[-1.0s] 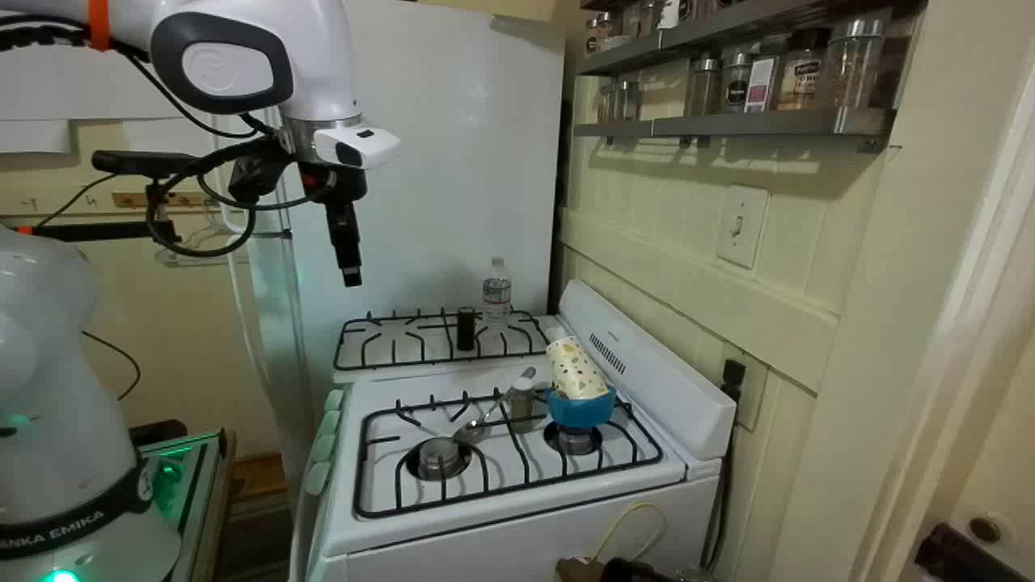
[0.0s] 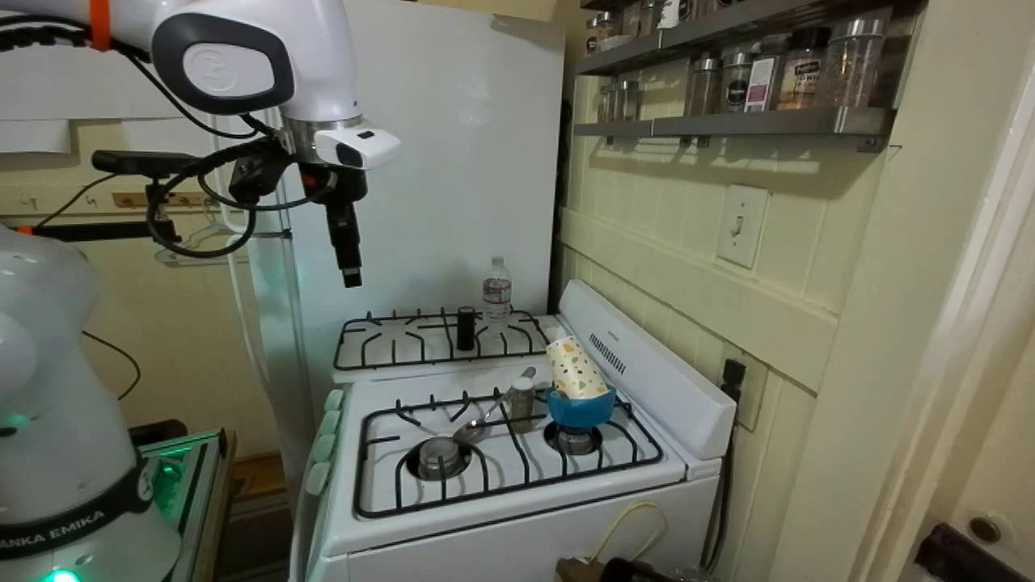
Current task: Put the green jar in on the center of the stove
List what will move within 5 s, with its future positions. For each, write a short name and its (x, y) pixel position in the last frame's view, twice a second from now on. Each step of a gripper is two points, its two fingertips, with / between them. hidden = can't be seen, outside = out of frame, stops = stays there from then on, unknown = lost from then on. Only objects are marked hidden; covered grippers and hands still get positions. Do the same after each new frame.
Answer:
gripper: (355, 287)/(349, 257) (355, 287)/(349, 257) (355, 287)/(349, 257) (357, 290)/(351, 260) (419, 337)/(402, 311) (522, 344)/(491, 325) (531, 343)/(502, 322) (514, 358)/(497, 330) (505, 366)/(491, 336) (512, 379)/(499, 348) (527, 405)/(512, 373)

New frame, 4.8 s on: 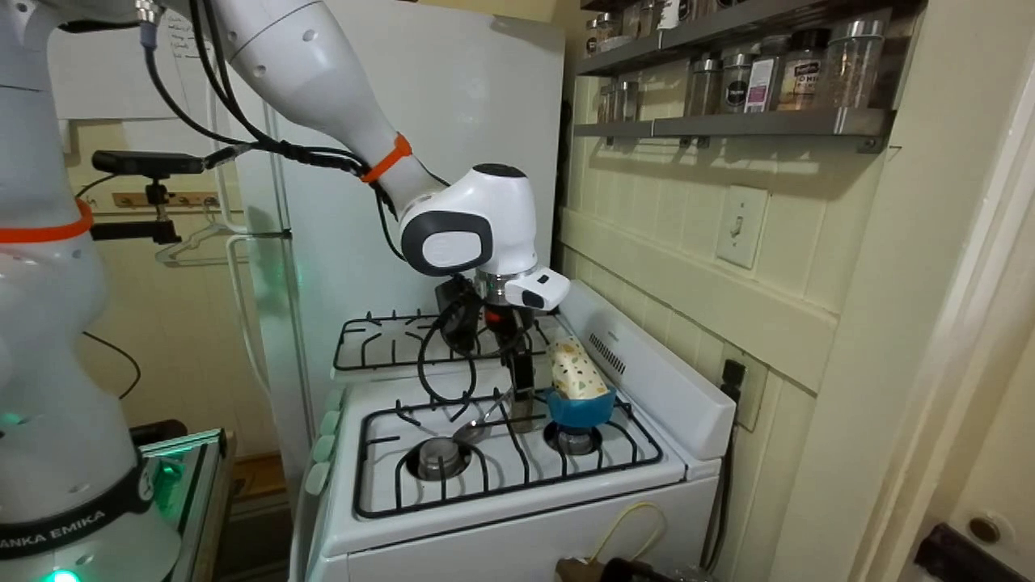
green spice jar: (521, 404) (521, 404) (521, 404) (521, 404) (518, 401) (517, 384) (530, 346) (542, 325) (553, 334) (564, 344) (566, 348)
gripper: (520, 398)/(506, 366) (536, 402)/(519, 373) (531, 393)/(516, 368) (532, 400)/(519, 376) (531, 398)/(522, 382) (521, 385)/(512, 370) (526, 326)/(513, 317) (555, 316)/(541, 306) (568, 329)/(554, 318) (575, 337)/(562, 324) (581, 348)/(568, 335)

